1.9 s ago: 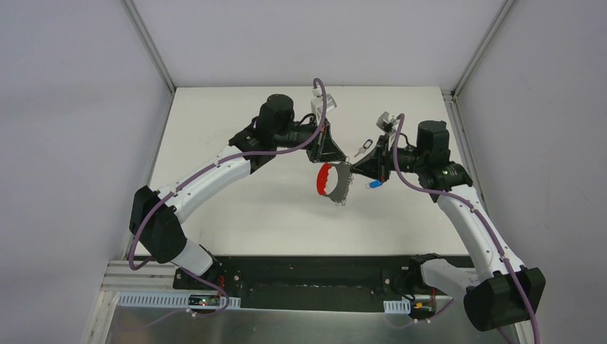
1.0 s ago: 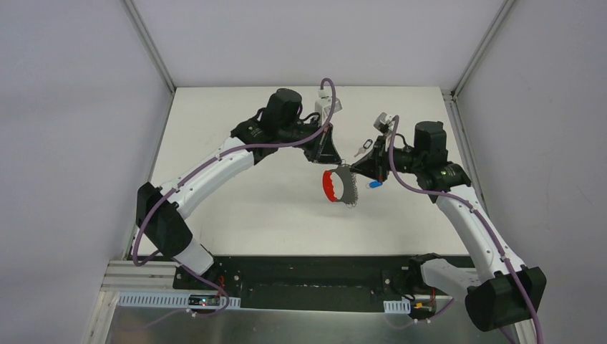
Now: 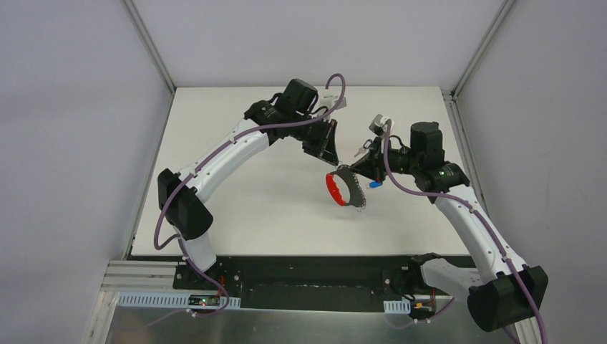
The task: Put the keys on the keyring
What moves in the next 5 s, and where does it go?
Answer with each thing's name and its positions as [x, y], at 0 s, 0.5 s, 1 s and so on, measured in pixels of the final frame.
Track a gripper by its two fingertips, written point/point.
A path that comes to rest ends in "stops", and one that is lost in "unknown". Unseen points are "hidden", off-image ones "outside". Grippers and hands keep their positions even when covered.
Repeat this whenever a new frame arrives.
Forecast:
metal keyring holder with red handle: [346, 186] [346, 186] [347, 187] [347, 187] [346, 185] [350, 185] [354, 184] [356, 182] [361, 163] [359, 165] [357, 183]
robot's left gripper: [338, 161]/[339, 161] [337, 160]/[338, 160] [335, 161]/[336, 162] [335, 161]/[336, 161] [337, 159]/[338, 159] [342, 156]/[343, 156] [349, 154]/[350, 154] [360, 147]/[361, 148] [364, 149]/[364, 150] [364, 153]/[364, 153] [363, 157]/[363, 158]
robot's right gripper: [350, 168]/[350, 168] [349, 168]/[349, 168] [348, 169]/[348, 169] [348, 169]/[348, 169] [347, 168]/[347, 168] [347, 165]/[347, 165] [348, 165]/[350, 164] [355, 160]/[357, 158] [367, 157]/[372, 149] [372, 154]/[377, 148] [368, 161]/[371, 155]

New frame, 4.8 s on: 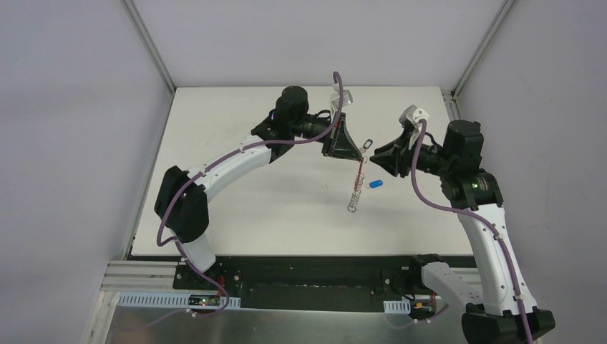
robot's left gripper: [364, 155]/[364, 156] [363, 157]/[363, 158] [363, 158]/[363, 158] [363, 158]/[363, 159] [361, 156]/[361, 160] [358, 165]/[357, 172] [357, 167]/[356, 174] [358, 169]/[358, 170] [363, 166]/[362, 167] [365, 157]/[365, 158] [364, 158]/[364, 159]
robot's right gripper: [371, 157]/[375, 152] [365, 164]/[368, 158] [363, 165]/[364, 164] [364, 165]/[364, 165] [362, 169]/[362, 169] [359, 171]/[359, 170] [357, 172]/[357, 172] [357, 173]/[357, 173] [364, 174]/[367, 168] [367, 172]/[370, 166] [364, 167]/[367, 161]

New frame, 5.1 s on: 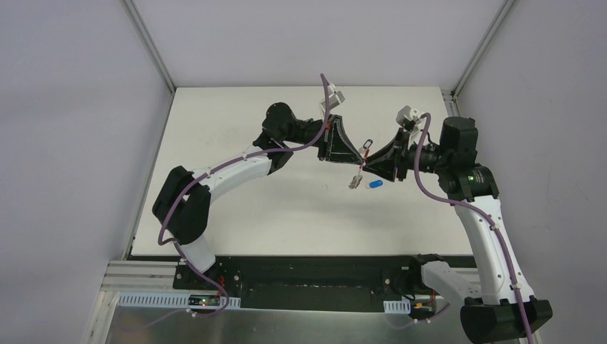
metal keyring holder with red handle: [359, 171] [350, 188] [345, 189] [348, 191] [352, 184] [349, 189] [333, 196] [320, 203] [319, 207] [313, 211] [314, 210]
robot's left gripper: [364, 158]/[364, 159] [364, 158]/[364, 159] [357, 162]/[357, 166] [353, 171]/[352, 175] [354, 171]/[354, 174] [355, 172]/[355, 173] [334, 183]/[334, 184] [321, 193]/[321, 195] [318, 195]/[318, 197] stops
robot's right gripper: [363, 166]/[365, 160] [363, 165]/[363, 164] [356, 173]/[356, 173] [355, 175]/[355, 175] [354, 176]/[354, 175] [354, 176]/[354, 176] [364, 170]/[377, 158] [367, 183]/[377, 172] [363, 185]/[369, 174] [365, 190]/[369, 181] [370, 188]/[371, 185]

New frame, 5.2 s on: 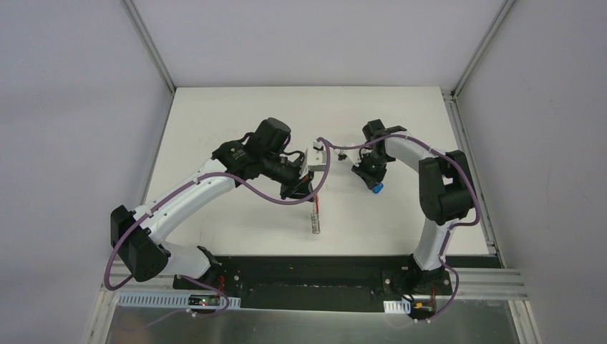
metal keyring holder with red handle: [315, 209] [313, 212] [314, 210] [314, 207] [312, 204] [314, 199] [320, 194] [326, 194] stops
key with blue tag: [377, 188] [375, 190] [368, 189] [365, 190] [364, 190] [357, 185] [345, 180] [335, 187] stops
robot's left gripper: [316, 197]/[316, 199] [316, 197]/[316, 199] [315, 197]/[315, 199] [314, 193]/[314, 195] [316, 188]/[316, 190] [317, 187]/[317, 188] [323, 180]/[323, 181] [329, 178]/[329, 179] stops
robot's right gripper: [370, 188]/[371, 186] [370, 188]/[370, 187] [370, 188]/[370, 188] [368, 183]/[368, 183] [366, 183]/[366, 183] [360, 179]/[360, 179] [346, 172]/[346, 172] [333, 178]/[333, 178] stops

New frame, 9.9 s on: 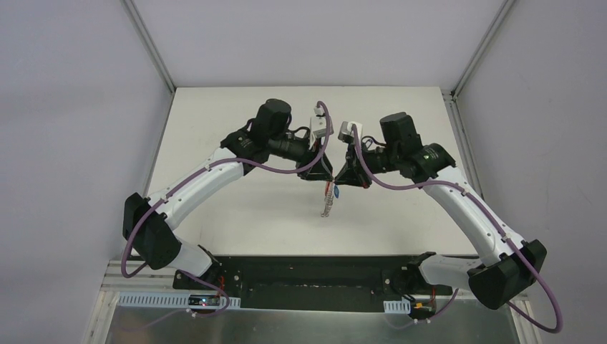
metal keyring holder with red handle: [328, 197] [327, 196] [333, 187] [338, 183] [337, 185] [337, 184] [336, 187] [329, 196] stops
key with blue tag: [336, 190] [336, 190] [339, 183] [343, 176] [343, 177] [343, 178] [343, 179] [336, 187] stops
robot's left gripper: [333, 167]/[335, 177] [335, 174]/[335, 178] [338, 169]/[338, 170] [344, 160]/[344, 161] [344, 161]/[344, 162] [343, 162]/[343, 163] [341, 164]/[341, 167] [337, 170]/[337, 177] [337, 173]/[337, 177] stops
robot's right gripper: [335, 181]/[335, 181] [334, 181]/[335, 181] [340, 178]/[342, 174] [347, 174]/[350, 164] [344, 173]/[345, 166] [342, 171]/[343, 168] [340, 172]/[340, 172] [336, 178]/[336, 178] [336, 179]/[336, 178] [337, 180]/[337, 177] [341, 180]/[342, 176]

